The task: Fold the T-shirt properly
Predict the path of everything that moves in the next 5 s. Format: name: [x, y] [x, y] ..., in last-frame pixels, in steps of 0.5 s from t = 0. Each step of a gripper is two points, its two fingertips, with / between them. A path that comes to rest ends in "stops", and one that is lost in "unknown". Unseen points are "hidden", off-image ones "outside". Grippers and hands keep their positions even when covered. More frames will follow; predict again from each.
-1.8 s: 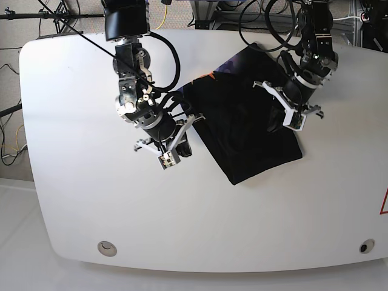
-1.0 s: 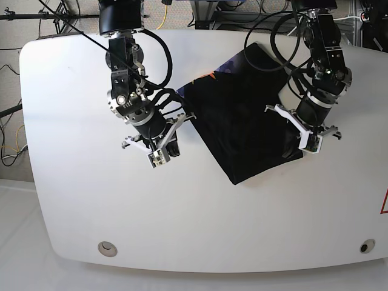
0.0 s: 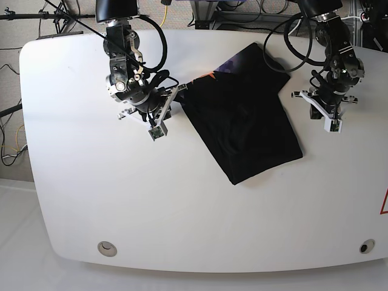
black T-shirt: [244, 113] [242, 113] [240, 114] [239, 119] [239, 120] [239, 120] [239, 120] [241, 122] [246, 132] [250, 140] [248, 141]
robot's left gripper: [316, 126]/[316, 126] [305, 131]/[304, 131] [284, 147]/[284, 146] [272, 162]/[271, 162] [273, 173]/[272, 173] [298, 185]/[297, 184] [334, 153]/[333, 153] [356, 136]/[355, 136] [357, 135]/[356, 135] [345, 139]/[344, 138] [318, 151]/[317, 150]
robot's right gripper: [169, 118]/[169, 118] [168, 114]/[168, 114] [173, 105]/[173, 105] [192, 95]/[192, 95] [185, 101]/[185, 101] [194, 122]/[194, 122] [233, 93]/[233, 93] [226, 96]/[226, 96] [237, 111]/[236, 112] [236, 119]/[236, 119] [242, 129]/[238, 133]

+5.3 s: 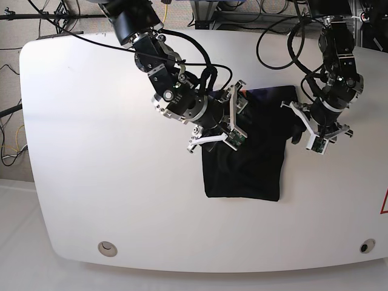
robot's left gripper: [307, 150]/[298, 146] [308, 151]/[292, 144] [281, 146]/[266, 137] [287, 147]/[272, 139] [283, 144]/[269, 137] [283, 144]/[269, 137] [281, 151]/[268, 144] [276, 143]/[273, 142] [278, 155]/[276, 153] [276, 173]/[274, 171] [276, 176]/[274, 175]
robot's right gripper: [247, 125]/[232, 142] [246, 120]/[230, 138] [244, 117]/[228, 135] [244, 112]/[228, 130] [244, 112]/[228, 130] [244, 112]/[228, 130] [244, 112]/[228, 130] [244, 112]/[228, 130] [244, 112]/[228, 130] [244, 112]/[228, 130] [244, 109]/[228, 127]

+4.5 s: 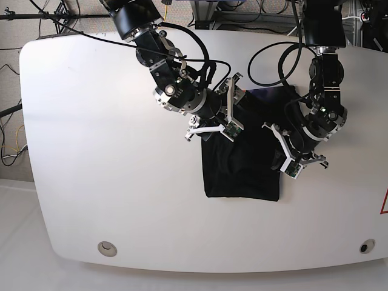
black T-shirt: [249, 141] [249, 142] [250, 142] [251, 142] [252, 142] [252, 142] [252, 142] [253, 144] [252, 155] [236, 174] [232, 175]
robot's left gripper: [276, 173]/[274, 171] [276, 176]/[274, 175] [276, 184]/[274, 182] [276, 192]/[274, 191] [307, 221]/[300, 219] [321, 189]/[303, 183] [328, 150]/[320, 147] [345, 142]/[336, 139] [345, 141]/[336, 139] [344, 139]/[336, 137] [378, 139]/[370, 138]
robot's right gripper: [244, 112]/[228, 130] [244, 109]/[228, 127] [244, 109]/[228, 126] [243, 109]/[228, 127] [243, 109]/[228, 127] [254, 101]/[250, 107] [250, 103]/[249, 103] [254, 108]/[254, 108] [258, 120]/[258, 120] [247, 145]/[247, 145] [239, 140]/[239, 140]

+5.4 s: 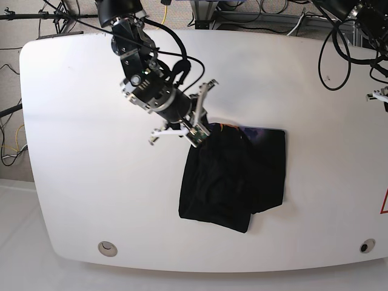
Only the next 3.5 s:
robot's left gripper: outside outside outside outside outside/[385, 30] [371, 16]/[365, 16] [344, 18]/[338, 18] [296, 13]/[290, 12]
robot's right gripper: [211, 136]/[211, 136] [150, 106]/[150, 106] [96, 80]/[96, 80] [66, 52]/[66, 52] [55, 26]/[55, 26] [73, 8]/[72, 8] outside outside

